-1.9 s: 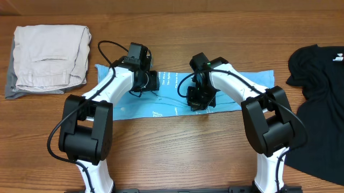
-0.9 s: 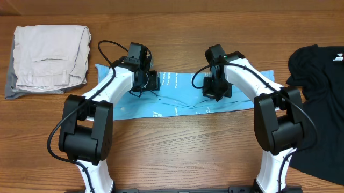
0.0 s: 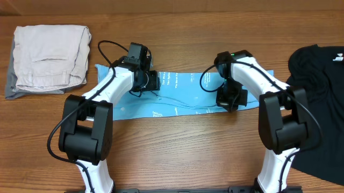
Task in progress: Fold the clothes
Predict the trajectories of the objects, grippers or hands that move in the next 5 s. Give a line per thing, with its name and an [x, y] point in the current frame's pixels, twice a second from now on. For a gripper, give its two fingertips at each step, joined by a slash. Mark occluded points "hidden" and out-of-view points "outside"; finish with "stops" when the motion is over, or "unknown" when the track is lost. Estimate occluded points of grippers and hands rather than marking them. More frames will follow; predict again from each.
light blue printed T-shirt: [182, 93] [182, 93] [182, 93] [182, 93] [182, 93] [182, 93] [182, 93] [187, 93] [192, 92] [194, 92] [183, 92]
robot's left gripper: [146, 86]/[159, 84] [146, 85]/[160, 84] [146, 86]/[159, 84] [145, 86]/[158, 84] [145, 86]/[158, 85] [136, 59]/[153, 57] [92, 61]/[111, 54] [83, 74]/[108, 63] stops
robot's right gripper: [231, 112]/[231, 112] [230, 90]/[231, 90] [256, 98]/[256, 98] [270, 104]/[270, 104] [274, 85]/[283, 91] [271, 88]/[281, 93] [267, 91]/[277, 95] [269, 93]/[269, 93] [285, 86]/[285, 86] [276, 73]/[276, 73] [229, 77]/[229, 77]

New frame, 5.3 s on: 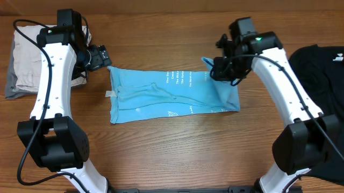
light blue printed T-shirt: [176, 93] [170, 93] [167, 94] [167, 95] [167, 95] [167, 95] [167, 95] [171, 95] [174, 95] [200, 91] [217, 86]
robot's right gripper: [212, 78]/[212, 78] [187, 79]/[187, 79] [173, 89]/[173, 89] [167, 90]/[169, 90] [159, 89]/[170, 89] [200, 85]/[213, 84] [211, 82]/[226, 80] [211, 88]/[224, 87] [215, 92]/[216, 92] [258, 81]/[258, 82] [262, 63]/[263, 63]

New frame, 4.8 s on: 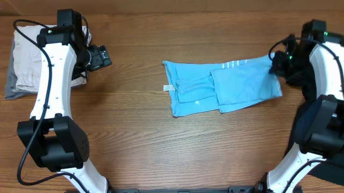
light blue printed T-shirt: [222, 86] [210, 86] [198, 88] [195, 88] stops
robot's right gripper: [270, 71]/[270, 72] [237, 64]/[237, 64] [199, 70]/[200, 70] [181, 77]/[182, 76] [168, 82]/[180, 79] [190, 74]/[190, 74] [210, 61]/[210, 61] [212, 60]/[212, 60] [211, 56]/[211, 56] [208, 71]/[208, 71] [209, 66]/[209, 66]

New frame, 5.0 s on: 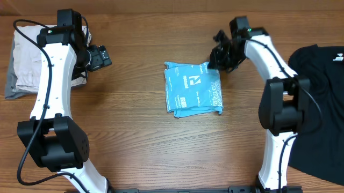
robot's left gripper: [82, 75]/[107, 64] [82, 75]/[107, 64] [82, 75]/[107, 64] [82, 75]/[107, 64] [82, 75]/[107, 64] [82, 75]/[107, 64] [82, 75]/[107, 64] [82, 75]/[107, 64] [82, 75]/[107, 64] [84, 60]/[109, 49] [138, 66]/[163, 62]
robot's right gripper: [209, 66]/[209, 66] [214, 62]/[214, 62] [213, 102]/[213, 102] [214, 101]/[214, 101] [214, 70]/[214, 70] [212, 88]/[212, 88] [215, 62]/[215, 62] [212, 70]/[214, 71] [240, 37]/[260, 43] [267, 34]/[289, 45] [267, 34]/[289, 45]

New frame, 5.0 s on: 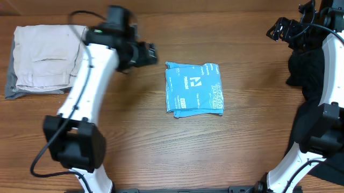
light blue printed T-shirt: [195, 90] [195, 90] [195, 90] [195, 90] [193, 90] [183, 87] [151, 65] [118, 41] [70, 29] [26, 31] [17, 28]
robot's left gripper: [138, 66]/[163, 62] [167, 102]/[191, 104] [163, 103]/[187, 104] [169, 103]/[187, 103] [179, 104]/[182, 103] [164, 92]/[166, 93] [143, 59]/[145, 59] [104, 31]/[106, 31] [45, 23]/[47, 23] [1, 31]/[2, 29] outside

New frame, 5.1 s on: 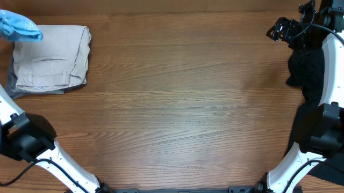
light blue printed T-shirt: [16, 27] [35, 35] [46, 39] [45, 47] [43, 56] [43, 58] stops
robot's left gripper: outside [27, 32]/[27, 31] [44, 45]/[45, 44] [38, 61]/[38, 60] [35, 85]/[45, 68] [27, 63]/[28, 62] [38, 78]/[38, 78] [42, 86]/[42, 86] [23, 37]/[23, 37] [67, 58]/[67, 58] [57, 40]/[57, 40]

